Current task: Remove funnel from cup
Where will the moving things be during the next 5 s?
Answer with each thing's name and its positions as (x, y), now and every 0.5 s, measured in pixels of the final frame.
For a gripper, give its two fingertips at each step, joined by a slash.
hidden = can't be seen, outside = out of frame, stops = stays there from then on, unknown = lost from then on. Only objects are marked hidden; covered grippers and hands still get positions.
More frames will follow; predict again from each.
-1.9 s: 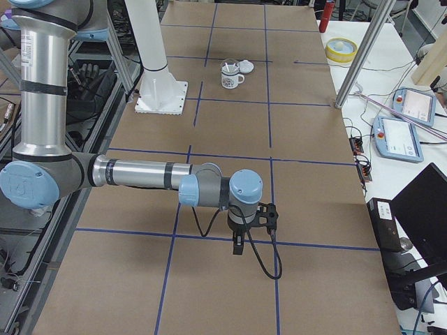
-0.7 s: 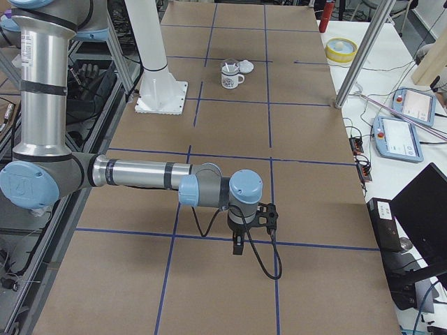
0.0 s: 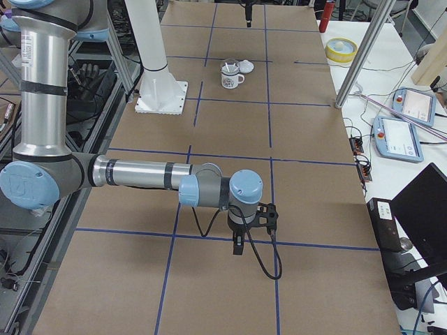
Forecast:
clear glass funnel: (230, 67) (230, 67) (230, 67) (230, 67) (230, 67) (230, 67) (230, 65) (229, 63) (229, 56) (244, 46) (261, 41)
robot's left gripper: (249, 25)/(248, 30) (240, 36)/(239, 43) (237, 46)/(235, 54) (232, 60)/(231, 70) (230, 69)/(229, 77) (229, 72)/(228, 79) (229, 75)/(229, 77) (229, 74)/(229, 75) (227, 63)/(227, 63) (239, 43)/(239, 43) (266, 41)/(267, 41)

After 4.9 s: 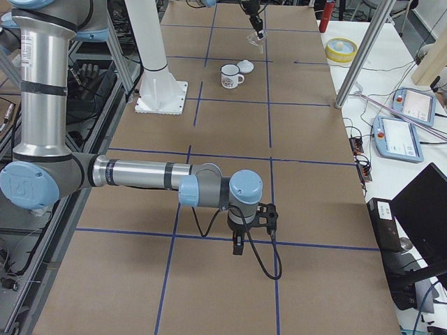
clear glass funnel: (257, 39) (273, 48) (288, 58) (287, 66) (285, 70) stops
robot's left gripper: (259, 41)/(260, 41) (282, 47)/(282, 47) (292, 54)/(292, 54) (290, 62)/(290, 62) (288, 67)/(288, 67) (283, 70)/(290, 65) (278, 67)/(286, 63) (266, 61)/(272, 62) (257, 56)/(260, 61) (251, 57)/(252, 63) (248, 58)/(250, 65)

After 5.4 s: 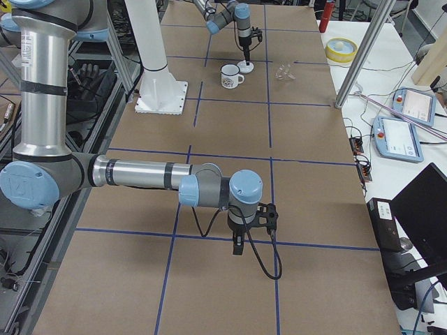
white lid with knob: (245, 66) (245, 66) (245, 66) (245, 66) (245, 66) (246, 63) (246, 59) (246, 55) (242, 53) (237, 54) (233, 60)
robot's left gripper: (245, 60)/(246, 68) (244, 63)/(244, 69) (243, 64)/(244, 69) (244, 63)/(244, 68) (245, 62)/(245, 67) (245, 63)/(245, 67) (245, 63)/(245, 66) (245, 56)/(245, 59) (244, 43)/(244, 47) (235, 54)/(236, 57) (230, 61)/(231, 64)

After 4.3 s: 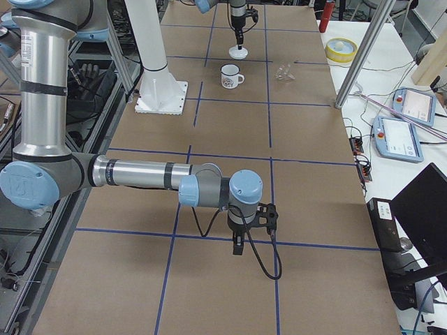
white lid with knob: (238, 52) (234, 58) (230, 63) (229, 67) (229, 67) (229, 68) (229, 68) (230, 67) stops
robot's left gripper: (238, 48)/(239, 52) (231, 60)/(232, 63) (228, 62)/(230, 66) (228, 63)/(229, 67) (228, 64)/(229, 67) (229, 65)/(230, 68) (229, 65)/(230, 68) (229, 64)/(230, 68) (230, 64)/(231, 68) stops

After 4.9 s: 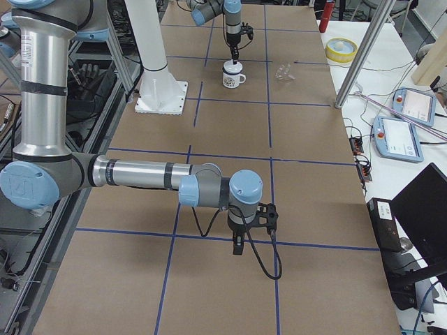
robot's left gripper: (233, 63)/(234, 66) (232, 61)/(234, 67) (232, 58)/(234, 67) (233, 61)/(236, 70) (234, 63)/(237, 71) (234, 63)/(236, 72) (234, 64)/(237, 73) (235, 64)/(237, 72) (249, 52)/(250, 60) (271, 27)/(270, 35) (273, 5)/(271, 13)

